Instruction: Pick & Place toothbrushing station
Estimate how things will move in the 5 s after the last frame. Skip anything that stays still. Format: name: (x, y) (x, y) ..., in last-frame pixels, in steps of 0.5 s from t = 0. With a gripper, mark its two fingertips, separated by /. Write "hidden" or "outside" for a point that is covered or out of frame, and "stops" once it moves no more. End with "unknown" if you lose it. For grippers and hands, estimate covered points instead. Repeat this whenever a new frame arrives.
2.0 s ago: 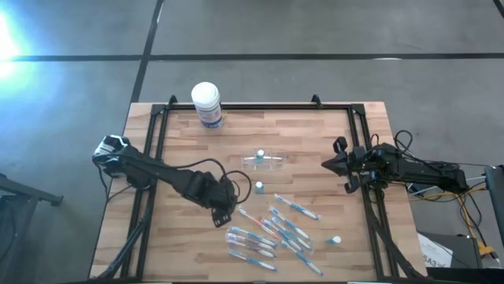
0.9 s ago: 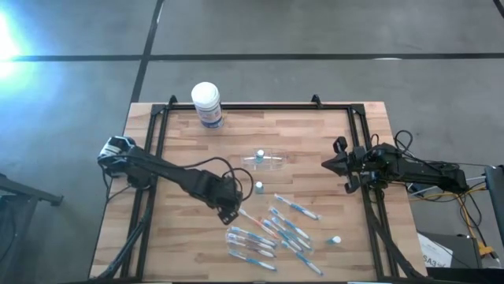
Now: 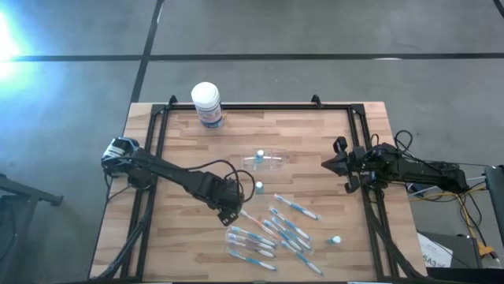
robot's left gripper: (221, 200)/(228, 212) (222, 201)/(227, 211) (222, 202)/(227, 210) (224, 204)/(227, 208) (228, 196)/(230, 201) (249, 159)/(250, 165) (261, 151)/(261, 156) (260, 149)/(260, 154) (259, 154)/(259, 159) (261, 157)/(261, 162) (261, 158)/(261, 163)

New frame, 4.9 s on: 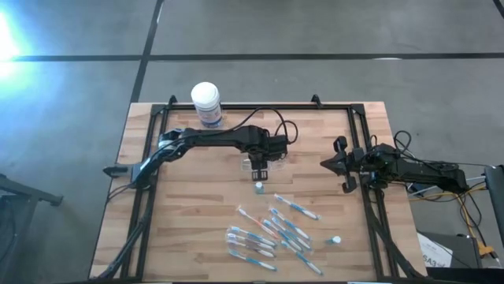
robot's left gripper: (261, 158)/(261, 163) (261, 158)/(261, 164) (261, 157)/(261, 164) (253, 151)/(254, 159) (247, 147)/(247, 147) (222, 160)/(222, 160) (212, 161)/(212, 161) (204, 158)/(204, 158) (196, 158)/(196, 158) (194, 153)/(194, 154) (191, 152)/(191, 152)

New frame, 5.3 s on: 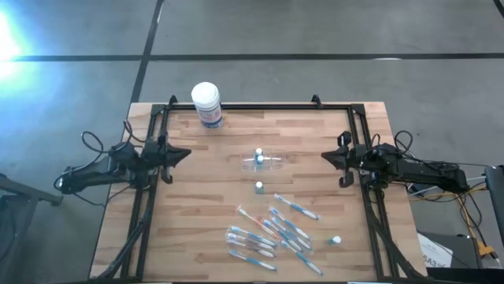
robot's right gripper: (321, 155)/(321, 154) (311, 148)/(311, 148) (287, 149)/(287, 149) (265, 163)/(265, 157) (259, 184)/(258, 174) (259, 189)/(258, 179) (256, 191)/(257, 181) stops

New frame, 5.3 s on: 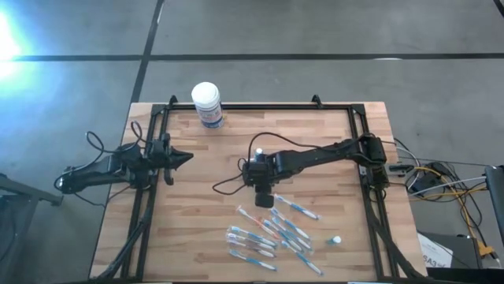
small teal bottle with white cap: hidden hidden (283, 181) (287, 180) (294, 176) (300, 173) (302, 165) (298, 148) (277, 146) (270, 145) hidden
robot's right gripper: (257, 188)/(257, 184) (258, 185)/(258, 181) (279, 183)/(278, 178) (302, 178)/(301, 174) (311, 171)/(310, 167) (312, 172)/(312, 168) (312, 165)/(312, 161) (303, 147)/(304, 143) (277, 145)/(278, 141) (269, 144)/(270, 141) (268, 147)/(269, 144)

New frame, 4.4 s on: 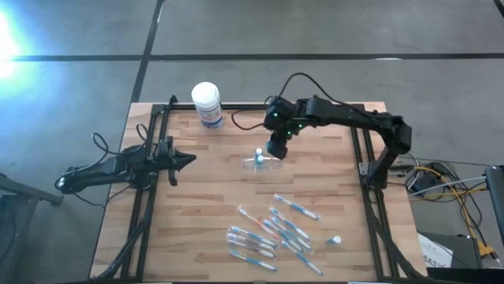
robot's left gripper: (195, 157)/(195, 158) (195, 157)/(195, 158) (195, 157)/(195, 158) (195, 157)/(195, 158) (195, 157)/(195, 158) (195, 158)/(195, 158) (198, 164)/(198, 165) (207, 170)/(207, 170) (221, 170)/(221, 170) (241, 177)/(241, 177) (249, 176)/(249, 176)
robot's right gripper: (269, 144)/(271, 140) (268, 147)/(270, 143) (266, 147)/(268, 144) (264, 147)/(266, 144) (262, 152)/(264, 148) (263, 152)/(266, 145) (264, 148)/(265, 139) (275, 137)/(275, 134) (285, 135)/(285, 135) (282, 138)/(282, 138) (281, 141)/(281, 141)

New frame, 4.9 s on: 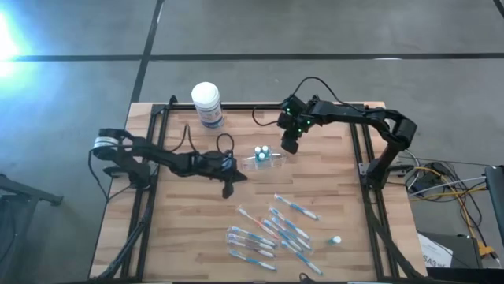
robot's left gripper: (249, 178)/(249, 178) (248, 170)/(248, 170) (248, 169)/(248, 169) (247, 169)/(247, 169) (247, 170)/(247, 170) (239, 172)/(239, 172) (214, 161)/(214, 161) (211, 163)/(211, 164) stops
robot's right gripper: (281, 141)/(281, 141) (281, 143)/(281, 143) (279, 149)/(279, 149) (280, 149)/(280, 149) (281, 151)/(281, 151) (285, 143)/(285, 143) (301, 143)/(301, 143) (314, 154)/(314, 154) (328, 176)/(328, 176) (333, 208)/(333, 206) (333, 244)/(333, 234)

